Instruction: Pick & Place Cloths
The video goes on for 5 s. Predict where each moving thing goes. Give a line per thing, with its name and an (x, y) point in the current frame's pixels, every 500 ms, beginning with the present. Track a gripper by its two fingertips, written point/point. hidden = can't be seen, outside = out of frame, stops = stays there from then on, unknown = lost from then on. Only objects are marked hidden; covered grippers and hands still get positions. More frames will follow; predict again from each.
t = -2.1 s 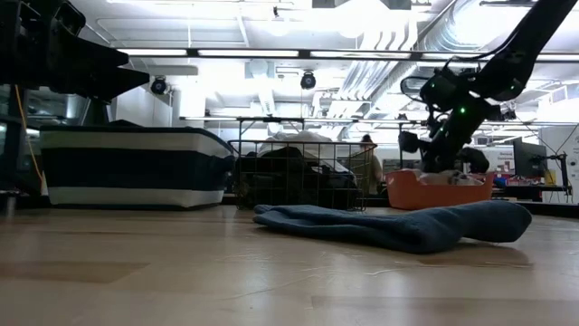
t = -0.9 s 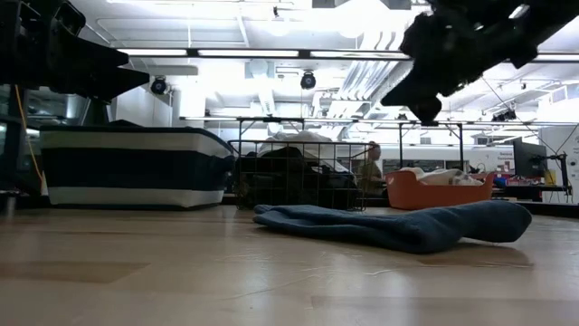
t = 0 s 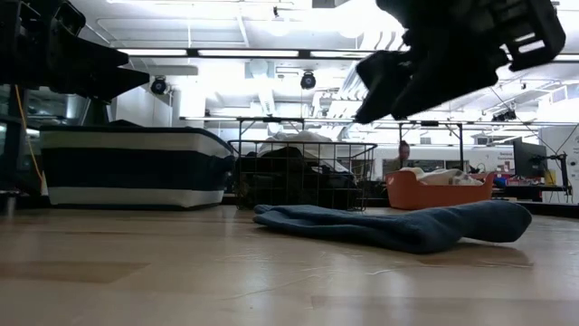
blue cloth: (398, 225) (398, 225) (398, 225) (401, 225) (405, 223) (412, 219) (386, 158) (394, 122) (417, 123) (452, 140) (449, 166)
robot's right gripper: (396, 108)/(367, 116) (410, 164)/(359, 167) (406, 191)/(358, 190) (393, 212)/(350, 210) (410, 250)/(373, 244) (405, 244)/(402, 244) (392, 131)/(391, 131) (397, 96)/(397, 96) (416, 102)/(416, 102) (453, 113)/(453, 113) (443, 154)/(443, 154)

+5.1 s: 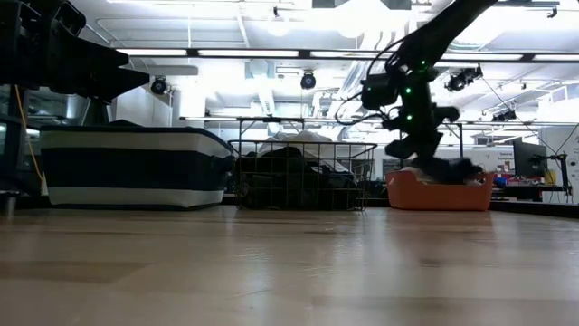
blue cloth: (446, 171) (432, 174) (430, 174) (428, 174) stops
orange plastic basket: (440, 191) (432, 191) (432, 191) (432, 191) (431, 191) (428, 191) stops
robot's right gripper: (433, 161)/(433, 160) (411, 167)/(412, 166) (398, 156)/(409, 152) (413, 146)/(418, 145) (414, 157)/(414, 157) (428, 181)/(428, 181) (417, 189)/(417, 189) (416, 194)/(416, 194) (415, 181)/(416, 181) (403, 147)/(414, 150) (391, 100)/(394, 110)

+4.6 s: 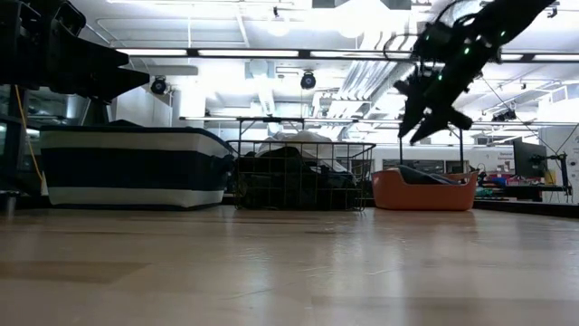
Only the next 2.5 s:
robot's right gripper: (401, 139)/(411, 143) (386, 91)/(387, 102) (412, 71)/(405, 88) (430, 79)/(421, 96) (448, 88)/(439, 104) (454, 113)/(447, 127)

